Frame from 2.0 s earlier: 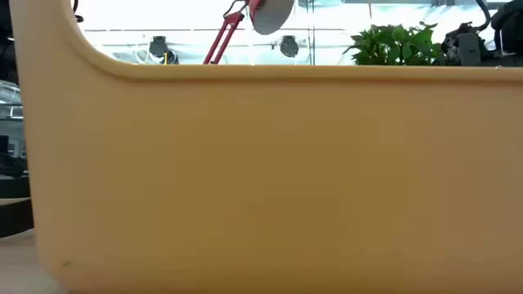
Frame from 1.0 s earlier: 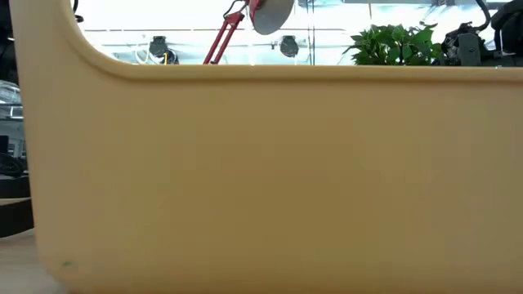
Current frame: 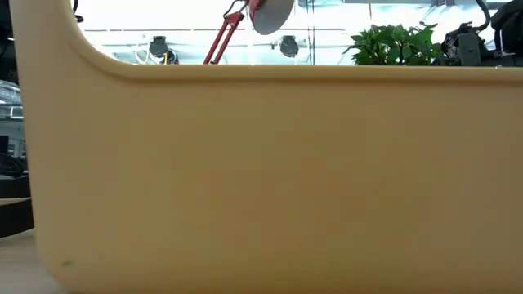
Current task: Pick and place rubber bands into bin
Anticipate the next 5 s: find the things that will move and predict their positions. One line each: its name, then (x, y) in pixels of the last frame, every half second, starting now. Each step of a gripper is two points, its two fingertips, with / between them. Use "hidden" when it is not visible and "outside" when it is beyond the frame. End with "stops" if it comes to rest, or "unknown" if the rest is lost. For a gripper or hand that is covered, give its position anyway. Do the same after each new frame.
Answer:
left gripper: outside outside outside outside outside (168, 86)/(186, 72) (177, 120)/(207, 110) (186, 155)/(228, 148) (196, 180)/(237, 177) (206, 188)/(227, 188) (211, 172)/(220, 172)

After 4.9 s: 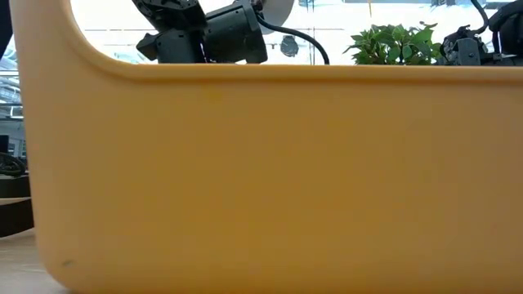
yellow plastic bin: (271, 171) (271, 171) (271, 171) (271, 171) (271, 171) (271, 171) (268, 164) (261, 152) stops
teal rubber band: hidden hidden (206, 7) (207, 7) hidden (335, 34) hidden hidden hidden hidden hidden
left gripper: (212, 188)/(221, 188) (208, 110)/(216, 110) outside outside outside (252, 33)/(265, 32) (269, 56)/(282, 55) (298, 94)/(311, 94) (274, 94)/(331, 90) (290, 82)/(360, 78) outside

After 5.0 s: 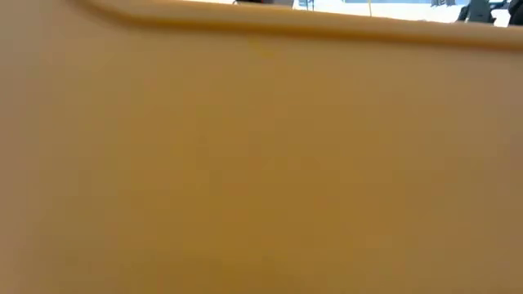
right gripper: outside (368, 53)/(400, 65) (379, 95)/(407, 103) (390, 137)/(414, 142) (400, 180)/(421, 180) (406, 180)/(416, 180) (401, 102)/(409, 102) (354, 18)/(362, 18) outside outside outside

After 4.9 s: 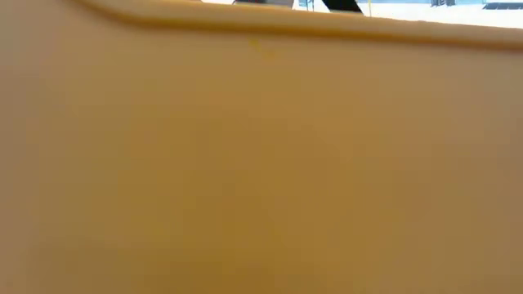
right gripper: outside (319, 45)/(331, 45) (326, 22)/(339, 23) outside outside outside (392, 171)/(437, 171) (392, 171)/(437, 171) (402, 171)/(427, 171) (401, 173)/(435, 173) (403, 175)/(436, 175)

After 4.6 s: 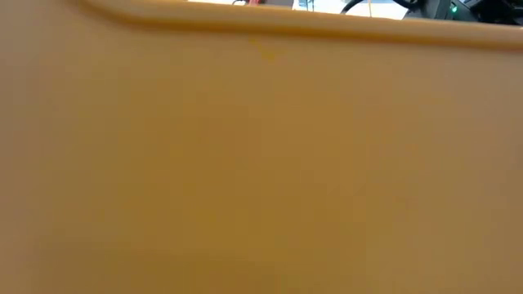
right gripper: (400, 173)/(437, 173) (403, 175)/(436, 175) (406, 177)/(434, 177) (409, 178)/(433, 178) (417, 178)/(425, 178) (417, 176)/(425, 176) (419, 172)/(428, 172) (422, 168)/(430, 168) (425, 163)/(433, 163) (391, 72)/(400, 72) (362, 17)/(370, 17)

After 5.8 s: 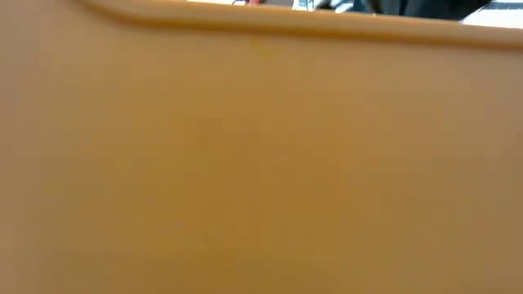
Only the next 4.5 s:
right gripper: (360, 110)/(368, 110) (363, 116)/(390, 118) (367, 121)/(412, 125) outside outside (349, 7)/(391, 30) (341, 19)/(380, 37) (329, 37)/(360, 52) (329, 55)/(358, 67) (322, 59)/(352, 70)

